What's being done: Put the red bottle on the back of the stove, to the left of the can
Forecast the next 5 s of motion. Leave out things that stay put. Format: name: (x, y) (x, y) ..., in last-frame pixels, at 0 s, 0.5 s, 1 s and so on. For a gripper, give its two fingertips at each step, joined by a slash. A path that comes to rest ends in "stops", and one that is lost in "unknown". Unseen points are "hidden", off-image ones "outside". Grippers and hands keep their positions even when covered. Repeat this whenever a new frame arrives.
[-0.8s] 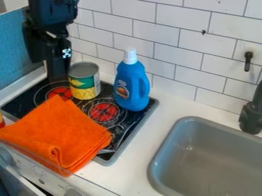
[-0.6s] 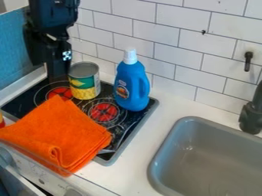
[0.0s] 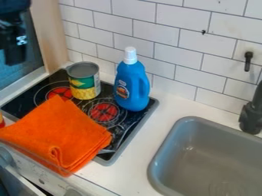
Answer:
red sauce bottle: (1, 116) (1, 116) (1, 116) (1, 116) (1, 116) (1, 116) (1, 115) (15, 81) (43, 62) (48, 63) (52, 63)
black robot gripper: (0, 50)/(16, 64) (0, 53)/(3, 65) outside outside outside (0, 82)/(0, 91) (0, 83)/(0, 89) (5, 55)/(12, 61) (33, 41)/(42, 45) (41, 43)/(50, 47) (46, 44)/(58, 49)

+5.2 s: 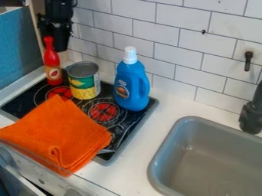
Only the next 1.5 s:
black robot gripper: (46, 44)/(61, 51) (43, 40)/(62, 47) (37, 30)/(56, 38) (13, 48)/(34, 58)

